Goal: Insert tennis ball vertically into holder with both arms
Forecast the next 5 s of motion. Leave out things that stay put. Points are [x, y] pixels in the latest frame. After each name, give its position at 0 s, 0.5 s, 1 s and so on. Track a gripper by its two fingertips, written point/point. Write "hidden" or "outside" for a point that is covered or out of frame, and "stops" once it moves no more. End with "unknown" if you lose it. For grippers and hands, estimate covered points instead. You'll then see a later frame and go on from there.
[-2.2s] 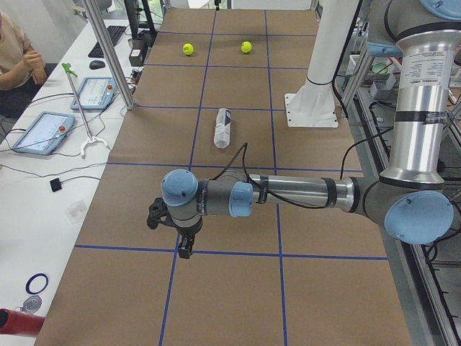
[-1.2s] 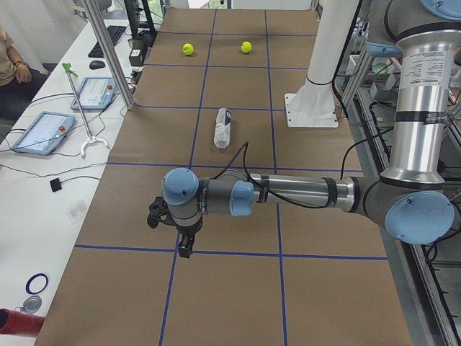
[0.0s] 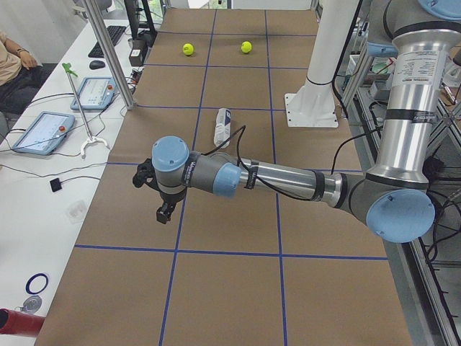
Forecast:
robot's left gripper: [167, 217]/[181, 195] [152, 168]/[170, 153] [158, 122]/[177, 112] [181, 106]/[200, 102] [197, 100]/[215, 99] [206, 99]/[224, 98] [216, 104]/[233, 105] [219, 106]/[235, 107] [216, 108]/[232, 109] [216, 112]/[232, 112] [216, 114]/[232, 115]

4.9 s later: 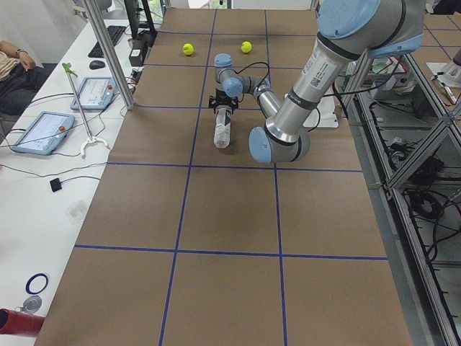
clear tennis ball can: [223, 128] [222, 128] [221, 128] [221, 128] [219, 114] [218, 96] [217, 81] [217, 69] [216, 64] [217, 77] [218, 86]
robot's left gripper: [216, 113]/[232, 114] [216, 116]/[232, 116] [217, 117]/[232, 117] [216, 117]/[229, 118] [216, 105]/[229, 106] [211, 78]/[225, 80] [210, 63]/[224, 62] [209, 48]/[222, 46] [208, 48]/[222, 44] [208, 65]/[222, 61] [211, 72]/[224, 69]

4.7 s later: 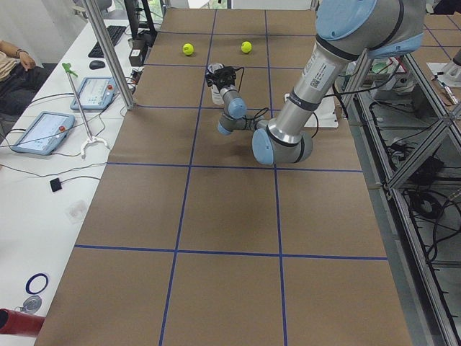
robot's left gripper: [209, 70]/[222, 66] [212, 74]/[225, 71] [215, 77]/[228, 74] stops
robot's right gripper: [220, 4]/outside [220, 4]/outside [220, 4]/outside [220, 6]/outside [220, 7]/[221, 2] [223, 17]/[225, 11] [233, 28]/[235, 23] [240, 40]/[242, 34] [245, 46]/[246, 39] [246, 49]/[247, 43] [247, 51]/[247, 46]

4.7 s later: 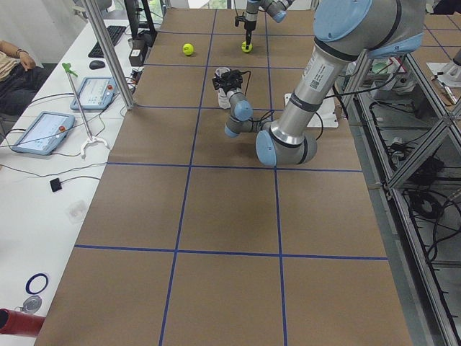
yellow tennis ball: [246, 47] [238, 46] [230, 45] [223, 45] [222, 48] [220, 52] [221, 57] [222, 63] [224, 69] [225, 72] [225, 73]
robot's right gripper: [247, 50]/[247, 45] [246, 51]/[246, 46] [232, 51]/[233, 47] [223, 48]/[224, 43] [220, 47]/[223, 43] [218, 53]/[222, 49] [219, 62]/[224, 57] [222, 65]/[227, 60] [224, 64]/[230, 57] stops

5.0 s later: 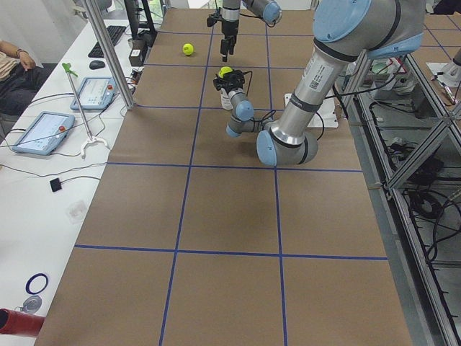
robot's left gripper: [217, 75]/[233, 71] [217, 73]/[233, 69] [218, 70]/[234, 66] [218, 65]/[234, 60] [214, 70]/[231, 65] [211, 81]/[228, 76] [213, 93]/[230, 87] [216, 92]/[233, 88] [218, 92]/[235, 89] stops
robot's right gripper: [225, 63]/[231, 56] [225, 62]/[231, 55] [225, 62]/[231, 55] [224, 59]/[230, 53] [220, 47]/[225, 40] [217, 33]/[221, 27] [216, 26]/[217, 18] [216, 20]/[214, 12] [213, 18]/[211, 9] [201, 20]/[199, 13] [191, 26]/[191, 19]

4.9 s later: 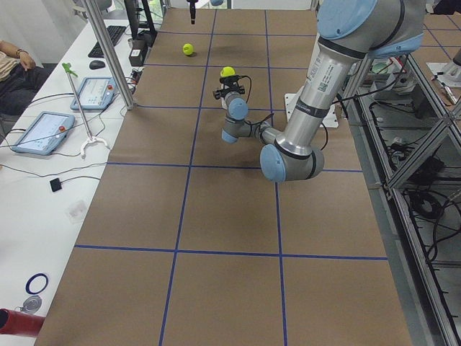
yellow tennis ball: [188, 49] [188, 49] [188, 49] [188, 49] [188, 49] [187, 48] [185, 45] [185, 42] [195, 34] [207, 39] [220, 45]
robot's right gripper: [193, 25]/[193, 18] [188, 27]/[189, 21] [186, 35]/[188, 28] [186, 46]/[188, 39] [188, 51]/[189, 44] [189, 53]/[190, 46] [187, 50]/[188, 45] [185, 45]/[187, 41] [195, 36]/[198, 33] [209, 40]/[213, 37] [223, 49]/[227, 45]

